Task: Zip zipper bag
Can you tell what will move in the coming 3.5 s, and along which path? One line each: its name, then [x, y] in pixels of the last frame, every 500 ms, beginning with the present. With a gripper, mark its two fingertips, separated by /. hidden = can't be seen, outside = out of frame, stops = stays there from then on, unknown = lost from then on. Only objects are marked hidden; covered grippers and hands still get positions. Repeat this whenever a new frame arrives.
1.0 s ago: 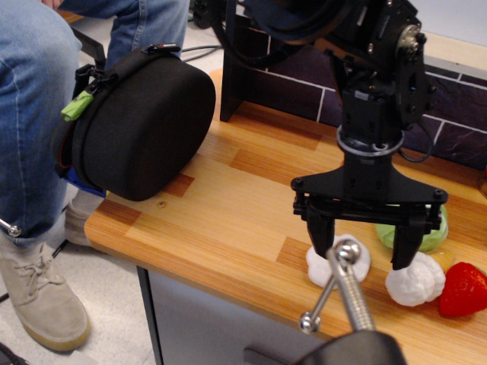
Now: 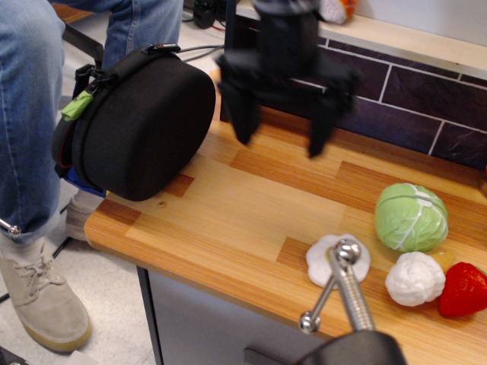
black robot gripper: [244, 143]/[314, 156] [133, 69]/[187, 83] [42, 51]/[88, 75] [37, 92]/[80, 118] [56, 116]/[87, 135] [60, 123]/[74, 130] [45, 147]/[58, 153] [24, 182]/[37, 189]

